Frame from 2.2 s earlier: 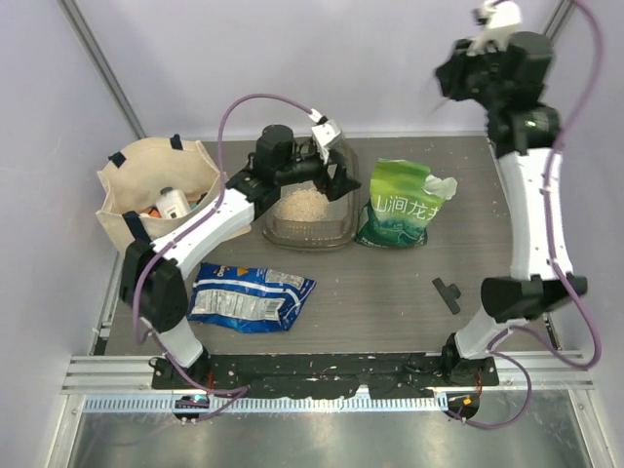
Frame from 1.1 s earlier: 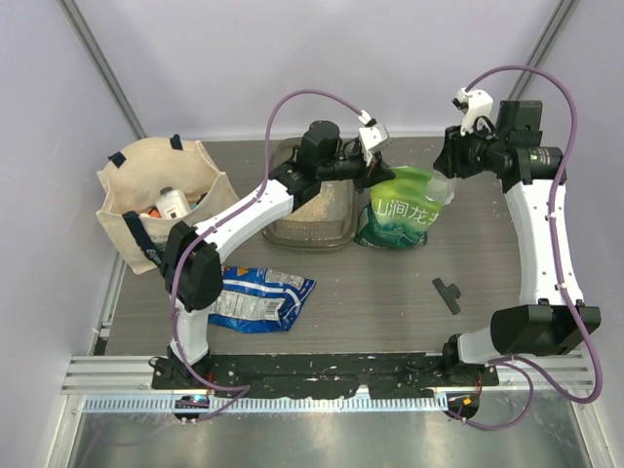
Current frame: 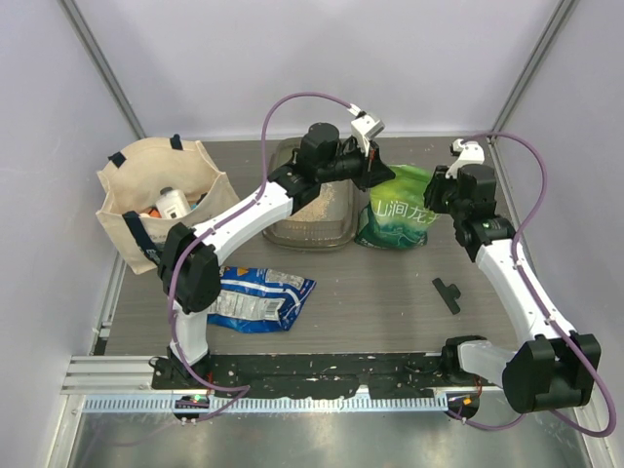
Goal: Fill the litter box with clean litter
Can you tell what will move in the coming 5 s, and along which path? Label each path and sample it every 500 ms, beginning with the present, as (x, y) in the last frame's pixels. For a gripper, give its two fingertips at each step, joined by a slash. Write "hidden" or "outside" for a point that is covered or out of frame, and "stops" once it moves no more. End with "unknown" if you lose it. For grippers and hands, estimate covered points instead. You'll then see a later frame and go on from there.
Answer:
clear plastic scoop: (417, 208) (415, 206) (419, 202) (433, 195) (443, 191) (446, 191) (447, 194) (451, 197) (456, 194) (463, 191) (463, 163)
robot's left gripper: (394, 173)/(394, 173) (395, 174)/(395, 174) (396, 172)/(396, 172) (396, 172)/(396, 172) (395, 171)/(395, 171) (394, 170)/(394, 170) (393, 171)/(394, 171) (395, 173)/(395, 173) (394, 171)/(394, 171) (389, 166)/(389, 167) (381, 152)/(390, 165)
robot's right gripper: (426, 191)/(435, 191) (423, 189)/(431, 191) (427, 190)/(431, 195) (448, 184)/(450, 190) (460, 177)/(461, 183) (465, 178)/(465, 184) (466, 182)/(464, 188) (470, 185)/(467, 191) (481, 180)/(478, 186) (485, 181)/(482, 187) (494, 154)/(491, 160)

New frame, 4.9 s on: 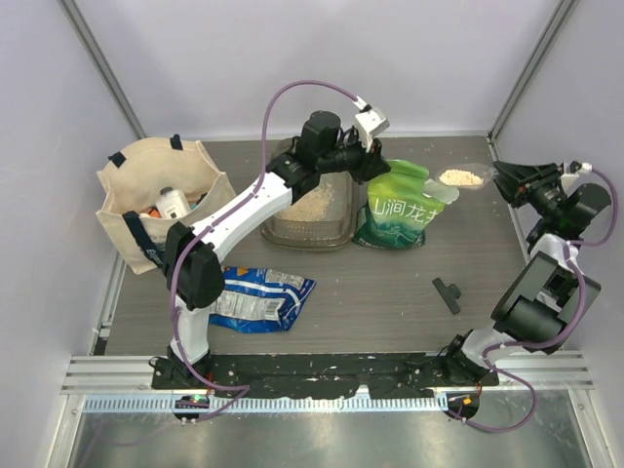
clear plastic scoop: (470, 175) (441, 121) (360, 127) (335, 139) (335, 134) (368, 128) (442, 126) (447, 169) (438, 190) (423, 204) (416, 208)
robot's left gripper: (387, 163)/(390, 167) (339, 160)/(356, 180) (290, 192)/(308, 214) (278, 198)/(296, 219) (278, 198)/(296, 219) (296, 191)/(312, 212) (369, 158)/(381, 180) (388, 175)/(390, 179) (391, 182)/(391, 182) stops
robot's right gripper: (494, 164)/(491, 170) (464, 104)/(462, 111) (370, 107)/(372, 112) (341, 118)/(346, 120) (333, 112)/(340, 113) (344, 84)/(351, 82) (456, 69)/(466, 69) (445, 154)/(453, 152) (436, 172)/(444, 170) (433, 184)/(442, 185) (424, 194)/(432, 195)

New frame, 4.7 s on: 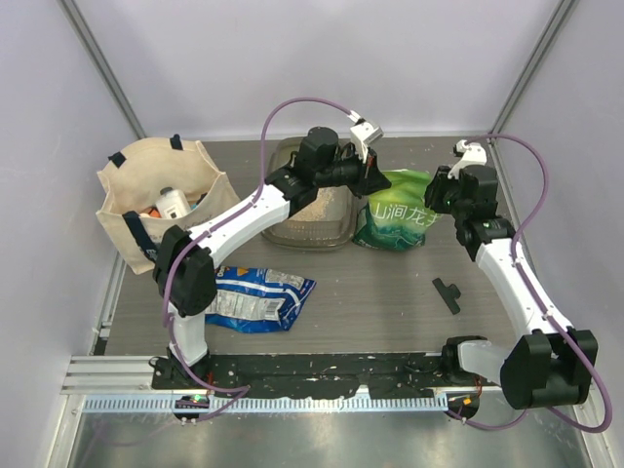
clear plastic scoop: (418, 208) (413, 208) (410, 207) (413, 204) (425, 197) (441, 188) (448, 190) (454, 190) (459, 181) (439, 158) (394, 134)
robot's left gripper: (392, 184)/(392, 184) (392, 184)/(392, 185) (391, 183)/(391, 183) (391, 184)/(391, 184) (394, 185)/(394, 185) (396, 182)/(396, 183) (395, 183)/(395, 183) (394, 182)/(394, 182) (390, 178)/(390, 178) (371, 155)/(381, 168) (307, 145)/(325, 164)
robot's right gripper: (428, 191)/(436, 192) (422, 194)/(430, 195) (413, 191)/(421, 191) (412, 191)/(417, 193) (439, 179)/(441, 185) (455, 178)/(455, 184) (466, 176)/(463, 182) (473, 179)/(471, 185) (483, 172)/(480, 179) (464, 149)/(463, 155) (406, 109)/(406, 114)

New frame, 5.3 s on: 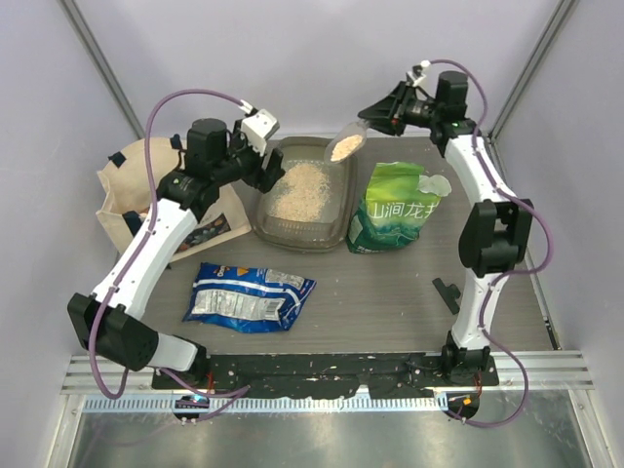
clear plastic scoop: (349, 139) (340, 155) (340, 167) (342, 159) (363, 126) (406, 102) (439, 170) (430, 185) (418, 205) (409, 204) (406, 203)
robot's left gripper: (265, 153)/(286, 172) (258, 165)/(279, 184) (258, 167)/(279, 185) (262, 164)/(283, 183) (276, 165)/(294, 183) (354, 164)/(365, 186) (380, 158)/(391, 179) (394, 178)/(394, 179) (396, 184)/(396, 184) (395, 180)/(395, 180) (394, 178)/(394, 178)
robot's right gripper: (359, 117)/(361, 122) (340, 133)/(343, 136) (340, 147)/(344, 149) (341, 133)/(346, 133) (343, 109)/(349, 108) (427, 67)/(437, 66) (437, 154)/(445, 154) (429, 173)/(437, 172) (434, 189)/(442, 190) (413, 187)/(421, 187) (405, 184)/(411, 186)

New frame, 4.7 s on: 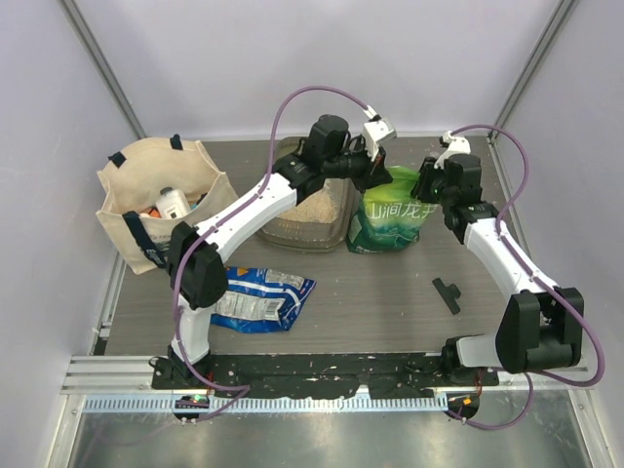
clear plastic scoop: (406, 203) (407, 203) (417, 194) (430, 187) (443, 183) (449, 180) (452, 167) (431, 132) (349, 146) (343, 150) (344, 133)
robot's left gripper: (394, 179)/(394, 179) (395, 176)/(395, 177) (395, 176)/(395, 176) (392, 176)/(393, 176) (392, 175)/(392, 176) (390, 174)/(391, 174) (387, 170)/(387, 171) (357, 157)/(368, 172) (300, 171)/(317, 190) (292, 184)/(308, 204) (290, 183)/(307, 202)
robot's right gripper: (409, 185)/(417, 186) (406, 187)/(411, 190) (428, 186)/(430, 192) (440, 170)/(439, 176) (456, 171)/(454, 177) (468, 169)/(466, 175) (479, 158)/(476, 164) (451, 107)/(450, 114) (350, 122)/(352, 127) (347, 129)/(351, 131) (349, 115)/(355, 116)

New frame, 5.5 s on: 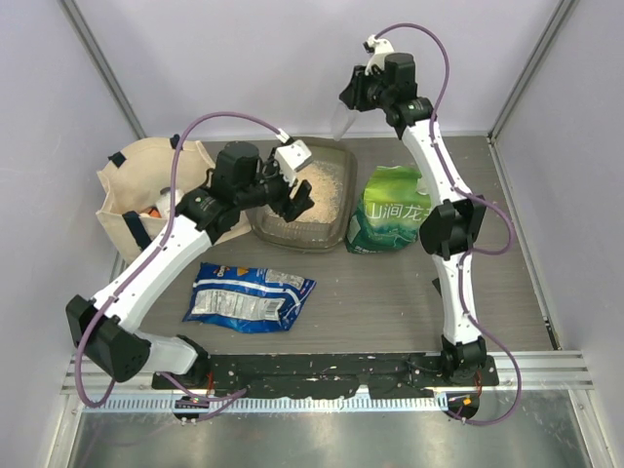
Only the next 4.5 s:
clear plastic scoop: (343, 116) (413, 115) (442, 163) (427, 186) (412, 201) (422, 192) (442, 182) (457, 176) (442, 170) (422, 178)
robot's left gripper: (299, 182)/(314, 203) (356, 164)/(367, 187) (381, 170)/(389, 189) (388, 180)/(388, 180) (386, 184)/(386, 184) (387, 184)/(387, 184) (387, 184)/(387, 184) (385, 184)/(385, 184) stops
robot's right gripper: (343, 96)/(350, 95) (450, 73)/(459, 72) (441, 150)/(449, 148) (430, 160)/(438, 158) (409, 186)/(417, 186) (425, 181)/(431, 183) (454, 169)/(456, 175) (478, 161)/(477, 167) (476, 136)/(480, 140) (420, 163)/(427, 162)

